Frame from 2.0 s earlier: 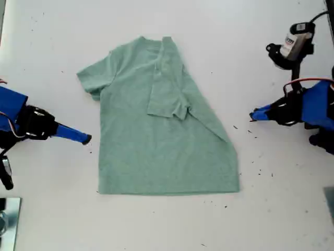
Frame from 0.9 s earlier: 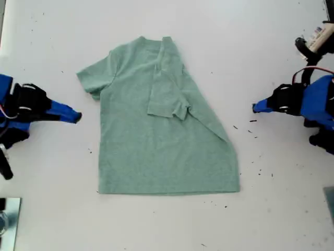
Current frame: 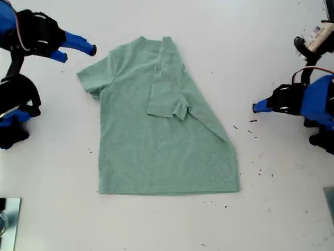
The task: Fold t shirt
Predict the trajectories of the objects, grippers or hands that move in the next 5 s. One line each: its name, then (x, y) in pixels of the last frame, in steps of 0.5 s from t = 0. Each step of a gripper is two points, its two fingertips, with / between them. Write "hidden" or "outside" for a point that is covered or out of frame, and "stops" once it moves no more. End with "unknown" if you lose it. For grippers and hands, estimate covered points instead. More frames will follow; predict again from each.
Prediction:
green t-shirt: (157, 127) (157, 127) (157, 127) (154, 125) (153, 121) (159, 127) stops
robot's left gripper: (73, 60)/(91, 57) (81, 68)/(99, 64) (83, 83)/(98, 80) (92, 62)/(92, 62) (99, 43)/(99, 43) (150, 66)/(151, 66) (157, 56)/(170, 57) (101, 105)/(101, 105) (95, 114)/(95, 114) (91, 109)/(91, 109) (91, 108)/(91, 108)
robot's right gripper: (254, 108)/(255, 109) (253, 110)/(255, 110) (253, 111)/(254, 111) (253, 111)/(254, 111) (253, 112)/(254, 112) (253, 112)/(254, 112) (253, 112)/(254, 112) (253, 112)/(254, 112) (258, 110)/(259, 110) (227, 130)/(232, 127) (236, 150)/(258, 143)

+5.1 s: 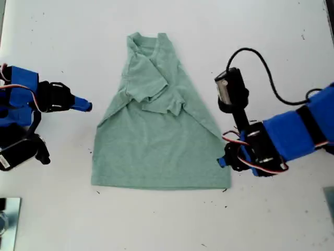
green t-shirt: (160, 128) (160, 128) (159, 129) (161, 129) (165, 129) (169, 128) (166, 128) (157, 126) stops
robot's left gripper: (90, 108)/(90, 108) (90, 110)/(90, 110) (90, 110)/(90, 110) (90, 110)/(90, 110) (90, 110)/(90, 110) (90, 110)/(90, 110) (91, 110)/(91, 110) (91, 110)/(91, 110) (91, 110)/(91, 110) (92, 113)/(92, 113) (91, 147)/(91, 147)
robot's right gripper: (240, 153)/(261, 147) (231, 160)/(246, 157) (234, 157)/(252, 151) (229, 158)/(246, 152) (227, 161)/(228, 161) (230, 154)/(230, 154) (205, 160)/(205, 160) (165, 167)/(180, 154) (216, 132)/(218, 131) (254, 119)/(255, 119) (252, 119)/(254, 119)

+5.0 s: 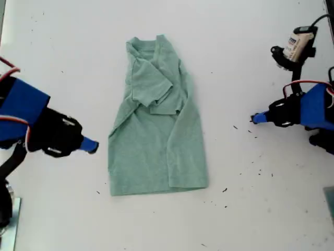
green t-shirt: (157, 126) (157, 126) (157, 126) (157, 126) (157, 126) (157, 126) (154, 125) (151, 130) (154, 127) (158, 123) (161, 120)
robot's left gripper: (91, 147)/(91, 147) (93, 155)/(111, 162) (101, 169)/(109, 172) (106, 173)/(106, 173) (92, 151)/(107, 155) (108, 164)/(122, 168) (107, 168)/(107, 168) (105, 165)/(106, 165) (155, 163)/(155, 163) (182, 163)/(193, 175) (112, 120)/(112, 120)

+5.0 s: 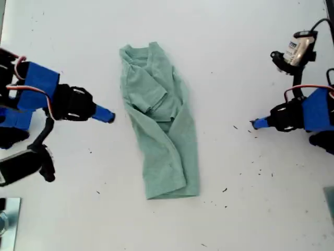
green t-shirt: (161, 120) (161, 120) (161, 120) (161, 120) (161, 121) (160, 133) (159, 146) (155, 114) (153, 106) stops
robot's left gripper: (112, 120)/(112, 120) (96, 130)/(96, 130) (132, 171)/(143, 177) (140, 175)/(154, 183) (152, 180)/(155, 182) (155, 195)/(156, 196) (151, 202)/(151, 203) (146, 97)/(156, 96) (90, 69)/(95, 64) (93, 112)/(96, 109) (89, 127)/(91, 128)
robot's right gripper: (253, 125)/(254, 124) (252, 125)/(253, 124) (210, 144)/(220, 137) (199, 157)/(217, 144) (186, 177)/(194, 172) (177, 197)/(178, 195) (166, 188)/(167, 186) (169, 72)/(188, 65) (250, 35)/(265, 38) (253, 101)/(263, 103) (253, 104)/(261, 102)

